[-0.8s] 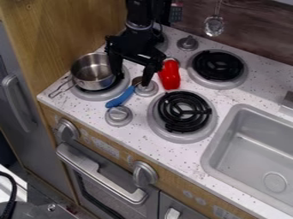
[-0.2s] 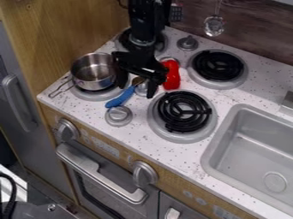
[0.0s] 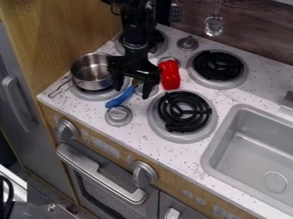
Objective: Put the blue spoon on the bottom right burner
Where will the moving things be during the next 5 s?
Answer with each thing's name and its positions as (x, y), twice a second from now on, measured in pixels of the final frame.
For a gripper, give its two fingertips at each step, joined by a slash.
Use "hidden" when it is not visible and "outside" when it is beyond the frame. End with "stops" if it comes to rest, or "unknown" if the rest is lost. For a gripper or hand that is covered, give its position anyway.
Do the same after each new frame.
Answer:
black robot gripper: (118, 90)/(145, 98) (110, 91)/(136, 99) (106, 94)/(129, 101) (107, 98)/(125, 104) (109, 102)/(121, 106) (118, 87)/(125, 90) (126, 73)/(132, 74) (118, 85)/(134, 88) (107, 97)/(135, 102) (105, 102)/(132, 108) (109, 104)/(128, 108)

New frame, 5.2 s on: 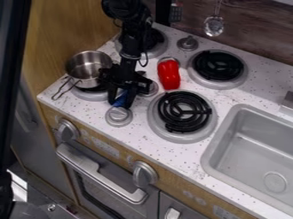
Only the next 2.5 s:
blue-handled spoon: (127, 91) (139, 79) (163, 81) (187, 83) (194, 83) (187, 86)
black robot gripper: (111, 104)/(127, 108) (123, 93)/(138, 97) (149, 95)/(163, 99) (176, 97)/(188, 101) (183, 97)/(195, 101) (175, 100)/(186, 104)

